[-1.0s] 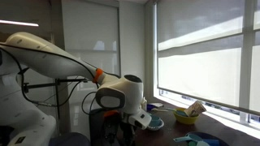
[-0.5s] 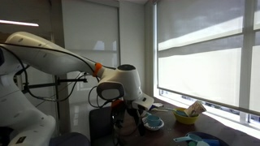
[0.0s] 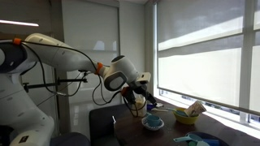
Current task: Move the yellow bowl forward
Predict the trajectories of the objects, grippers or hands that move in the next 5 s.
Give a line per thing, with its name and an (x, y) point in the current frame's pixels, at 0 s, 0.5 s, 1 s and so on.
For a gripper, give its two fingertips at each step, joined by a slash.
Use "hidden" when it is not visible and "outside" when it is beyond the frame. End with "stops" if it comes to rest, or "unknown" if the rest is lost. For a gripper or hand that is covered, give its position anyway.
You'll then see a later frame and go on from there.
gripper: (156, 106)/(148, 99) (156, 105)/(149, 99) (157, 107)/(150, 100) (163, 106)/(156, 99) (165, 104)/(157, 97) (173, 120)/(168, 110) (177, 118)/(174, 109) (177, 118)/(174, 109) (179, 124)/(177, 115) (182, 123)/(181, 114) (184, 122)/(186, 113)

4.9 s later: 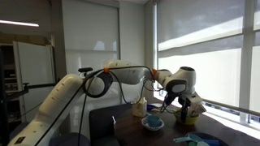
yellow bowl: (186, 117) (186, 117) (186, 117) (187, 118) (188, 118) (183, 120) (176, 120) (176, 122) (172, 124) (169, 127) (166, 130)
patterned paper cup: (195, 110) (195, 110) (195, 110) (197, 110) (198, 110) (189, 110) (178, 109) (178, 111) (176, 112) (174, 114) (173, 117)
teal measuring cup: (179, 113) (179, 113) (180, 113) (181, 113) (182, 114) (177, 115) (171, 115) (169, 116) (166, 118) (162, 121) (158, 123)
gripper: (183, 122)/(185, 113) (186, 124)/(189, 116) (184, 126)/(186, 120) (185, 122)/(186, 120) (188, 119)/(188, 119) (183, 120)/(183, 120) (175, 121)/(175, 121) (171, 124)/(171, 123) (167, 129)/(168, 128) (162, 130)/(163, 129) (154, 130)/(155, 130)

